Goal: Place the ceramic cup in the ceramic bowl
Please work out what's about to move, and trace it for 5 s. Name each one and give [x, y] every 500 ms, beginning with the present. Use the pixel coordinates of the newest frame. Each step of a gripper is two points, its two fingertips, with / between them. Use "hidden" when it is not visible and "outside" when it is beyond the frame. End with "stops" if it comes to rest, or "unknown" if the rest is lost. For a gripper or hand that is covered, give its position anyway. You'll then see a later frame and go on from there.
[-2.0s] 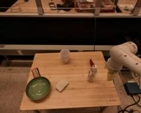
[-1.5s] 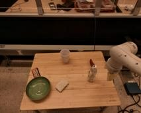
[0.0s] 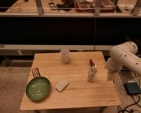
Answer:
robot's right gripper: [108, 79]/[104, 66] [104, 61]/[102, 48] [96, 42]/[97, 26] [95, 40]/[96, 24] [95, 40]/[96, 24] [88, 38]/[88, 22] [78, 41]/[75, 28] [71, 47]/[66, 35] [69, 53]/[63, 42] [70, 56]/[63, 46] [67, 59]/[61, 50]

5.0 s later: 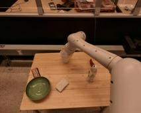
translucent white cup: [65, 56] [65, 56] [65, 56] [65, 56] [65, 56] [65, 56] [65, 56] [65, 56] [60, 56] [52, 57] [47, 58]
robot's right gripper: [67, 59]/[61, 50] [67, 58]/[62, 48] [71, 58]/[64, 50] [73, 58]/[66, 50] [72, 57]/[65, 50] [72, 59]/[65, 52] [73, 62]/[65, 56] [68, 60]/[65, 58] [63, 58]/[63, 57] [55, 60]/[55, 60] [50, 61]/[49, 61]

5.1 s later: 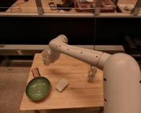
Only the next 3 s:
translucent white cup: [46, 58] [40, 60] [38, 66] [37, 72] [35, 78] [36, 82] [36, 85]
robot's right gripper: [50, 61]/[49, 61] [44, 63]/[43, 63] [38, 73]/[37, 72] [39, 79]/[38, 79] [42, 80]/[38, 80] [47, 82]/[33, 82] [47, 82]/[30, 83]

